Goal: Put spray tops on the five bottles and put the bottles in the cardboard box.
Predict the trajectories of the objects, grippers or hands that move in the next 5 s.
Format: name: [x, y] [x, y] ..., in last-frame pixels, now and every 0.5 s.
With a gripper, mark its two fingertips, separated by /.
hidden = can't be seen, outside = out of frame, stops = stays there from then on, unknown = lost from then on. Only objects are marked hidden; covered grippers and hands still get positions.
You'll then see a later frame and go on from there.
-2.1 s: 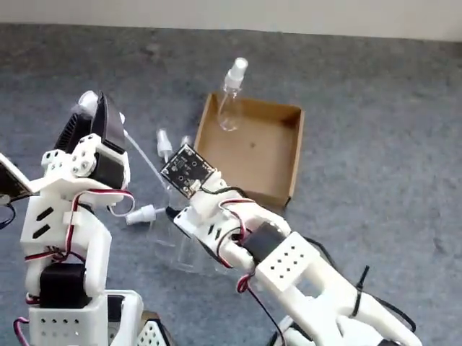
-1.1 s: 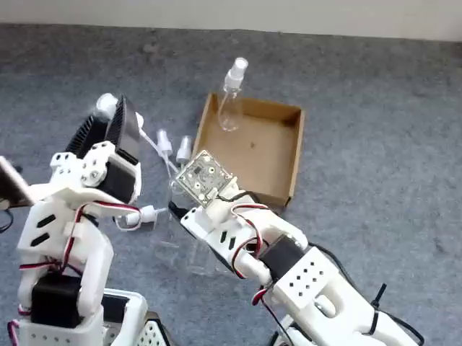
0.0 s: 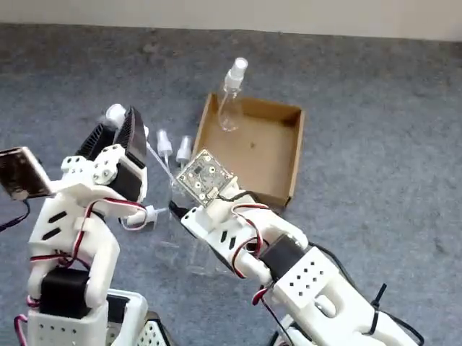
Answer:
white spray top with tube: [136, 133] [163, 159] [170, 163] [177, 166] [186, 164] [195, 161] [227, 146] [222, 94] [198, 105] [219, 118] [243, 117]
clear plastic bottle: [191, 205] [193, 204] [198, 203] [203, 201] [209, 198] [217, 194] [234, 179] [229, 133] [210, 146] [225, 151] [243, 145]
left gripper: [107, 122]/[132, 107] [147, 148]/[173, 141] [153, 153]/[178, 146] [159, 158]/[184, 152] [164, 159]/[194, 156] [170, 160]/[205, 160] [163, 169]/[197, 178] [169, 163]/[204, 173] [172, 161]/[223, 191] [171, 156]/[224, 185] [170, 154]/[223, 180]
right gripper: [170, 203]/[193, 183] [172, 204]/[196, 183] [177, 204]/[201, 183] [182, 203]/[205, 182] [189, 200]/[213, 180] [195, 196]/[221, 176] [210, 161]/[243, 146] [203, 118]/[236, 108] [183, 132]/[217, 120] [201, 142]/[235, 130] [224, 139]/[256, 130]

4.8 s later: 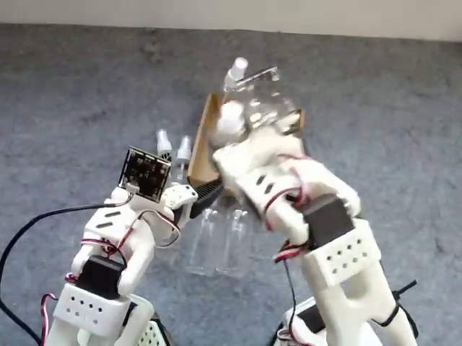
white spray top with tube: [231, 126] [261, 103] [279, 89] [278, 90] [278, 92] stops
clear plastic bottle: [233, 154] [258, 130] [272, 116] stops
left gripper: [170, 154]/[224, 181] [169, 154]/[222, 178] [168, 154]/[222, 177] [168, 154]/[222, 177] [168, 154]/[222, 177] [168, 154]/[221, 176] [167, 154]/[220, 176] [166, 154]/[219, 175] [139, 151]/[191, 161] [96, 153]/[148, 151] [59, 167]/[110, 165]
right gripper: [212, 148]/[245, 137] [244, 125]/[271, 120] [263, 112]/[287, 111] [262, 114]/[287, 112] [262, 115]/[287, 113] [264, 109]/[292, 108] [268, 98]/[302, 98] [273, 87]/[311, 88] [300, 92]/[342, 95] [294, 141]/[336, 137] [235, 208]/[271, 194]

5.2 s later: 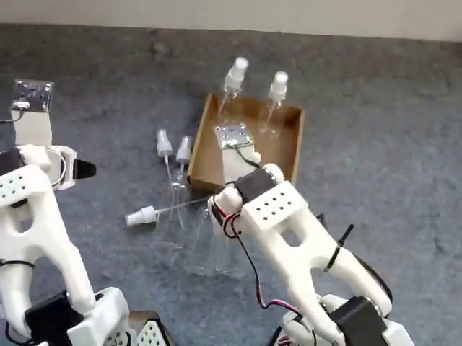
white spray top with tube: [154, 213] [154, 213] [154, 213] [154, 213] [154, 213] [153, 211] [152, 203] [152, 203] [152, 203] [152, 203] [148, 201]
clear plastic bottle: [235, 239] [238, 240] [261, 240] [345, 225] [357, 226] stops
clear plastic bottle: [204, 237] [209, 237] [214, 237] stops
left gripper: [45, 173]/[96, 170] [43, 173]/[95, 170] [52, 170]/[103, 169] [115, 183]/[161, 198] [112, 203]/[144, 228] [117, 203]/[140, 228] [121, 196]/[128, 214] [124, 200]/[141, 202] [127, 203]/[154, 191] [134, 208]/[160, 192] [134, 207]/[154, 192]
right gripper: [217, 226]/[251, 211] [222, 242]/[250, 233] [244, 244]/[272, 231] [324, 225]/[357, 226] [344, 231]/[373, 232] [344, 231]/[373, 232] [344, 231]/[372, 232] [343, 230]/[371, 231] stops

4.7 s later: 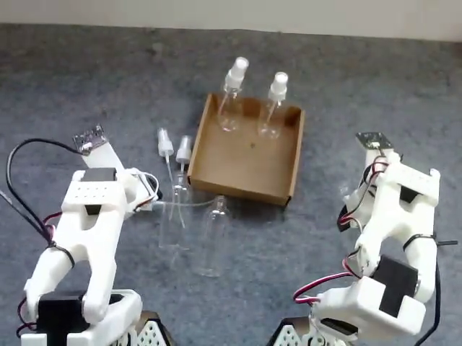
white spray top with tube: [152, 203] [146, 200] [138, 195] [138, 195] [127, 182] [105, 137] hidden hidden hidden hidden [120, 176]
clear plastic bottle: [354, 225] [354, 225] [354, 225] [354, 225] [354, 225] [354, 225] [355, 225] [359, 226] [364, 226] [369, 227] [373, 227]
clear plastic bottle: [177, 213] [170, 214] [152, 222] [152, 222] [149, 230] [137, 232] stops
left gripper: [137, 210]/[161, 195] [132, 205]/[149, 190] [103, 185]/[123, 170] [118, 200]/[139, 180] [113, 185]/[138, 173] [103, 138]/[122, 135] [112, 157]/[126, 171] [121, 154]/[137, 167] [120, 153]/[139, 164] [120, 152]/[141, 162] [121, 159]/[143, 168]
right gripper: [341, 228]/[369, 230] [341, 228]/[369, 230] [341, 228]/[369, 230] [341, 228]/[369, 230] [341, 228]/[369, 230] [341, 228]/[369, 230] [342, 229]/[370, 230] [346, 231]/[374, 232] [351, 232]/[379, 234] [356, 234]/[384, 237] [359, 230]/[386, 233]

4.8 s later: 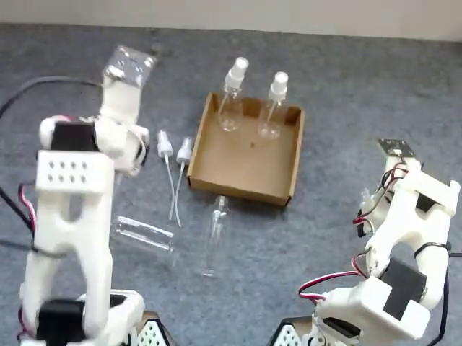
white spray top with tube: [119, 166] [122, 191] [124, 210] [124, 210] [124, 210] [122, 202] [117, 178] [101, 150] [93, 143] [102, 143] [127, 148]
clear plastic bottle: [373, 227] hidden hidden hidden hidden hidden [258, 173] [220, 186] [199, 203] [194, 210] [194, 209]
clear plastic bottle: [216, 237] [216, 237] [216, 237] [216, 237] [216, 237] [216, 237] [216, 237] [214, 237] [202, 236] [195, 236] [195, 236]
left gripper: [119, 151]/[142, 160] [123, 171]/[145, 179] [126, 187]/[148, 195] [126, 187]/[148, 195] [126, 187]/[148, 195] [126, 178]/[149, 183] [110, 148]/[134, 146] [71, 132]/[97, 116] [57, 136]/[82, 114] [68, 136]/[93, 118] [97, 138]/[123, 123]
right gripper: [359, 235]/[387, 238] [357, 223]/[385, 225] [359, 213]/[386, 216] [360, 212]/[387, 215] [357, 215]/[384, 218] [364, 180]/[393, 183] [266, 175]/[294, 163] [201, 191]/[225, 172] [181, 211]/[204, 190] [176, 220]/[199, 198] [175, 219]/[199, 197]

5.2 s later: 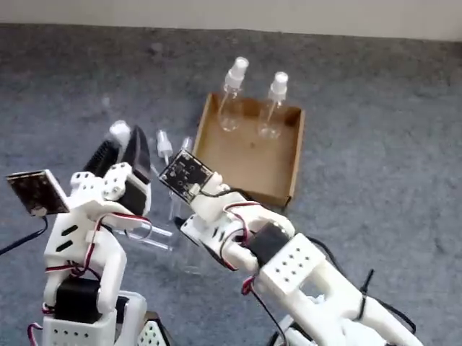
white spray top with tube: [139, 151] [173, 161] [185, 166] [191, 170] [198, 166] [208, 153] [214, 143] [203, 146] [205, 154] [208, 143] [217, 79]
clear plastic bottle: [195, 208] [204, 204] [216, 197] [219, 201] [224, 195] [231, 184] [235, 175] [227, 176] [227, 183] [227, 174] [229, 123]
clear plastic bottle: [195, 236] [209, 237] [218, 239] stops
left gripper: [110, 140]/[137, 125] [150, 153]/[179, 146] [161, 158]/[190, 152] [168, 161]/[196, 158] [172, 164]/[201, 163] [173, 166]/[203, 167] [161, 163]/[191, 163] [113, 143]/[142, 137] [139, 145]/[167, 143] [161, 147]/[189, 149] [165, 151]/[201, 156]
right gripper: [175, 218]/[199, 196] [178, 213]/[204, 190] [190, 203]/[217, 181] [194, 208]/[220, 186] [199, 200]/[225, 179] [204, 187]/[232, 166] [206, 176]/[236, 156] [197, 175]/[226, 157] [199, 183]/[227, 164] [201, 174]/[230, 156] [203, 112]/[236, 101]

